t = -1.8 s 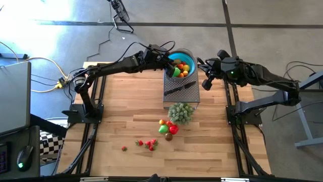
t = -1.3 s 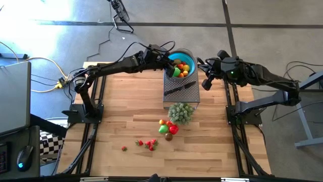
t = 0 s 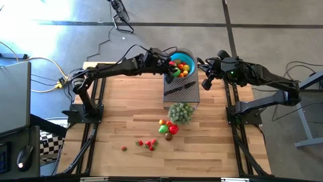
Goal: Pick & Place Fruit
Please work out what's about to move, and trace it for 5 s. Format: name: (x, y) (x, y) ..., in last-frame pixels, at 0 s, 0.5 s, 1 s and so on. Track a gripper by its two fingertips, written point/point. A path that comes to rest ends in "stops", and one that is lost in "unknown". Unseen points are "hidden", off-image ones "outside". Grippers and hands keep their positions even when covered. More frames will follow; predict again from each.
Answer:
robot's left gripper: (176, 67)/(178, 70) (171, 70)/(172, 73) (154, 80)/(155, 83) (153, 89)/(153, 92) (151, 97)/(151, 100) (136, 117)/(136, 120) (131, 129)/(131, 133) (133, 135)/(132, 138) (135, 139)/(135, 143) stops
robot's right gripper: (199, 67)/(199, 67) (199, 67)/(199, 67) (199, 66)/(199, 66) (197, 68)/(197, 68) (198, 68)/(198, 68) (197, 68)/(197, 68) (196, 68)/(196, 68) (193, 70)/(193, 70) stops

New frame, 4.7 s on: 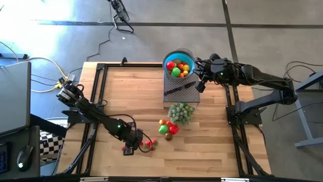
large red strawberry: (139, 143) (139, 143) hidden hidden (140, 136) (145, 119) (155, 89) (159, 71) (167, 60) (173, 59) (174, 62)
robot's left gripper: (135, 140)/(135, 144) (136, 140)/(136, 144) (136, 142)/(136, 145) (136, 144)/(136, 144) (135, 137)/(135, 137) (142, 123)/(142, 123) (152, 91)/(152, 91) (154, 71)/(154, 71) (165, 64)/(165, 64) (175, 64)/(175, 64) (170, 66)/(170, 66)

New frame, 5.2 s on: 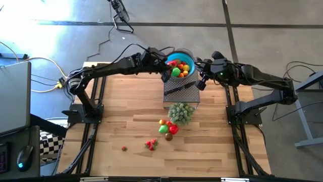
robot's left gripper: (170, 67)/(170, 67) (171, 71)/(171, 71) (171, 69)/(172, 70) (170, 63)/(172, 65) (164, 56)/(165, 57) (164, 61)/(164, 61) (145, 76)/(145, 77) (130, 95)/(130, 95) (132, 98)/(132, 98) (130, 102)/(130, 102) (134, 105)/(134, 105)
robot's right gripper: (195, 67)/(195, 67) (195, 67)/(195, 67) (195, 67)/(195, 67) (195, 67)/(195, 67) (193, 72)/(193, 72) (189, 74)/(189, 74) (188, 77)/(188, 77) (186, 87)/(186, 87) (187, 89)/(187, 89) (186, 91)/(186, 91) (182, 94)/(182, 94)

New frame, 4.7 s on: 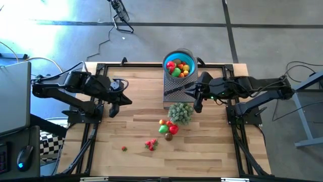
robot's left gripper: (132, 103)/(132, 103) (131, 109)/(131, 109) (122, 132)/(122, 132) (120, 134)/(120, 135) (117, 127)/(116, 136) (120, 131)/(117, 143) (129, 139)/(126, 151) (126, 142)/(124, 154) (126, 144)/(124, 156) (128, 144)/(126, 156) (128, 146)/(127, 157)

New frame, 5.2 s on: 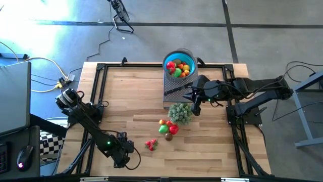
small red strawberry: hidden hidden hidden hidden hidden hidden hidden hidden hidden (141, 121) (153, 87)
robot's left gripper: (127, 146)/(126, 157) (127, 145)/(126, 156) (127, 147)/(127, 155) (127, 149)/(127, 153) (127, 151)/(127, 151) (127, 151)/(127, 151) (126, 151)/(126, 151) (125, 152)/(125, 152) (127, 145)/(127, 145) (140, 118)/(140, 118) (153, 81)/(153, 81)
robot's right gripper: (183, 96)/(183, 96) (183, 96)/(183, 96) (183, 96)/(183, 96) (183, 96)/(183, 96) (183, 96)/(183, 96) (183, 96)/(183, 96) (183, 96)/(183, 96) (183, 96)/(183, 96) (184, 96)/(184, 96) (188, 99)/(188, 98) (191, 87)/(191, 87)

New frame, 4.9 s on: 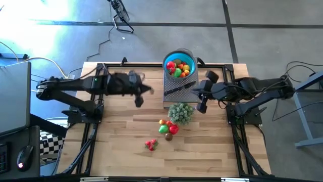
small red strawberry: (152, 91) (156, 72) (163, 61) (165, 60) (168, 59) (167, 60) stops
robot's left gripper: (151, 89)/(151, 89) (155, 68)/(155, 68) (162, 59)/(162, 59) (167, 57)/(167, 57) (167, 55)/(167, 55) (167, 55)/(167, 55) (167, 55)/(169, 57) (163, 51)/(165, 54) (152, 59)/(154, 63) (155, 79)/(157, 83) (150, 98)/(152, 103)
robot's right gripper: (190, 91)/(190, 91) (194, 80)/(194, 80) (196, 71)/(196, 71) (197, 65)/(197, 65) (196, 65)/(196, 65) (196, 65)/(196, 65) (196, 65)/(196, 65) (197, 66)/(197, 66) (195, 69)/(195, 69) (190, 78)/(190, 78) (186, 85)/(186, 85)

